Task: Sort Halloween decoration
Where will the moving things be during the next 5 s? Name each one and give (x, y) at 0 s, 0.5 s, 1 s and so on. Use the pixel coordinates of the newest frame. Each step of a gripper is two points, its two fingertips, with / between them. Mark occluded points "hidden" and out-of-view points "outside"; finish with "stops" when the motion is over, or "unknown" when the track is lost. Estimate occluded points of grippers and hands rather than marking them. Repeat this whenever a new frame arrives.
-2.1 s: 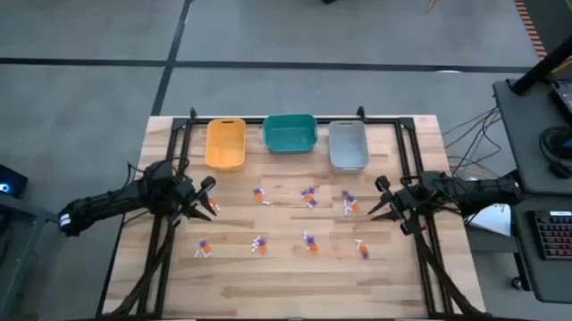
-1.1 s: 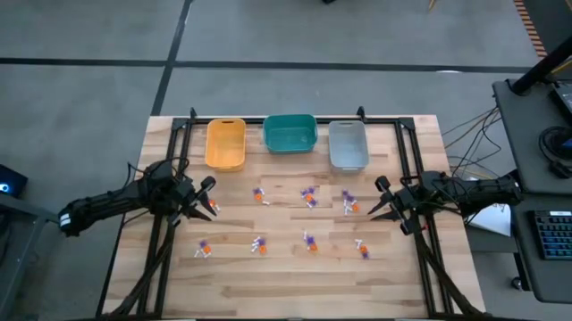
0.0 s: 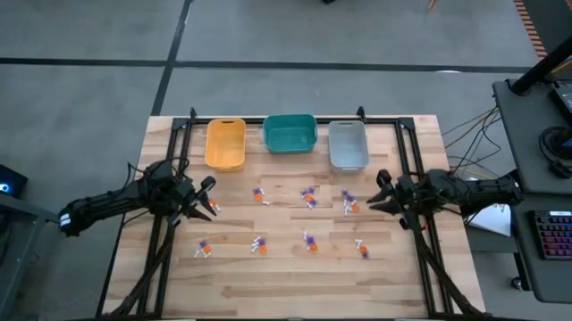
robot's left gripper: (215, 216)/(212, 220) (195, 185)/(192, 190) (183, 164)/(180, 168) (197, 166)/(194, 171) (229, 177)/(226, 180) (242, 168)/(241, 172) (264, 176)/(262, 180) (275, 188)/(273, 191) (268, 186)/(267, 188) (264, 179)/(264, 179) (267, 178)/(267, 178)
robot's right gripper: (364, 207)/(362, 204) (359, 178)/(359, 174) (361, 167)/(362, 163) (347, 169)/(348, 165) (340, 178)/(341, 175) (330, 183)/(332, 180) (320, 182)/(322, 179) (316, 188)/(317, 185) (320, 198)/(320, 194) (313, 200)/(313, 196) (308, 200)/(310, 192)

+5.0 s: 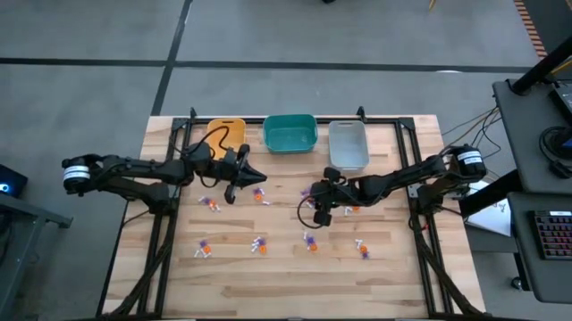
purple toy spider: (305, 192) (305, 192) (305, 192) (305, 192) (304, 192) (304, 192) (304, 192) (292, 170) (285, 159) stops
small white toy bone: (303, 196) (303, 196) (303, 196) (303, 196) (303, 196) (303, 196) (303, 196) hidden hidden hidden (248, 197)
robot's right gripper: (308, 200)/(310, 192) (306, 204)/(308, 195) (306, 202)/(309, 195) (307, 200)/(308, 197) (306, 202)/(308, 197) (306, 203)/(308, 196) (306, 202)/(308, 196) (307, 201)/(307, 198) (306, 199)/(307, 197) (304, 189)/(305, 187) (329, 149)/(331, 147)

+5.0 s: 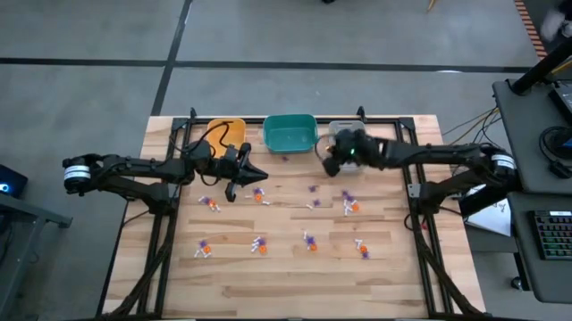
robot's left gripper: (268, 176)/(268, 176) (268, 175)/(268, 175) (268, 175)/(268, 175) (268, 175)/(268, 175) (269, 171)/(269, 171) (270, 161)/(270, 161) (270, 162)/(270, 162) (266, 171)/(266, 171) (251, 191)/(251, 191) (249, 196)/(250, 202) (247, 197)/(248, 203)
robot's right gripper: (329, 149)/(331, 147) (349, 142)/(351, 141) (349, 142)/(351, 141) (347, 144)/(353, 140) (343, 138)/(349, 134) (334, 146)/(337, 142) (328, 167)/(330, 164) (325, 192)/(326, 190) stops

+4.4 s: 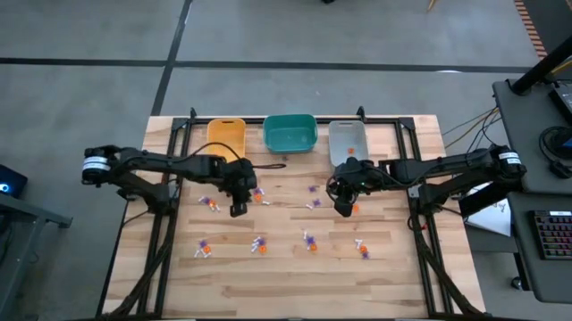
robot's left gripper: (250, 197)/(250, 201) (247, 198)/(248, 204) (247, 198)/(248, 202) (247, 199)/(248, 201) (250, 197)/(250, 197) (244, 175)/(244, 175) (226, 138)/(226, 138) (224, 135)/(224, 135) (224, 135)/(224, 135) (227, 135)/(227, 135) (232, 137)/(232, 137)

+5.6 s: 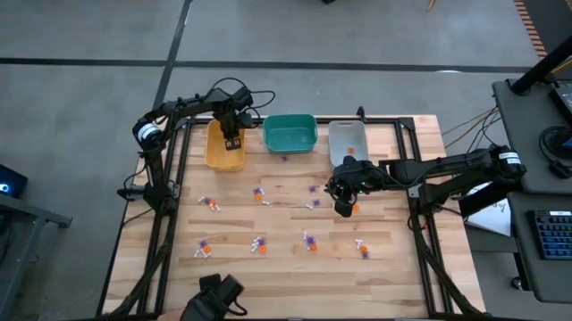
robot's left gripper: (232, 138)/(232, 138) (233, 136)/(233, 138) (227, 134)/(228, 136) (239, 129)/(239, 131) (250, 141)/(251, 143) (252, 151)/(253, 153) stops
robot's right gripper: (325, 191)/(325, 188) (325, 191)/(325, 188) (321, 186)/(322, 183) (308, 177)/(309, 174) (293, 169)/(294, 166) (284, 165)/(285, 163) stops

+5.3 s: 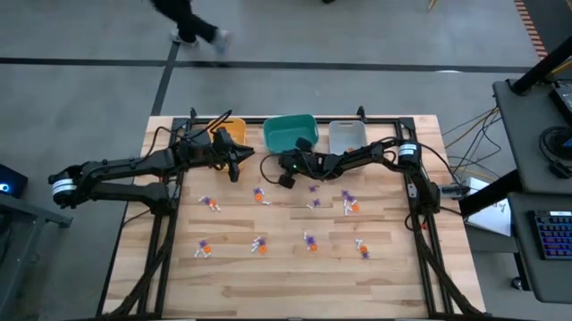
robot's left gripper: (253, 150)/(254, 152) (253, 150)/(254, 152) (253, 150)/(254, 152) (254, 150)/(254, 152) (263, 166)/(264, 168) (276, 173)/(277, 175) (281, 179)/(282, 181) (280, 181)/(281, 183) (280, 181)/(280, 183) (274, 174)/(274, 176) (271, 170)/(271, 172)
robot's right gripper: (282, 158)/(282, 157) (287, 166)/(287, 166) (283, 162)/(283, 161) (283, 171)/(283, 170) (293, 176)/(293, 175) (294, 177)/(294, 176) (291, 174)/(291, 173) (285, 169)/(285, 168) (281, 168)/(282, 163) (282, 175)/(284, 168) (281, 174)/(282, 169)

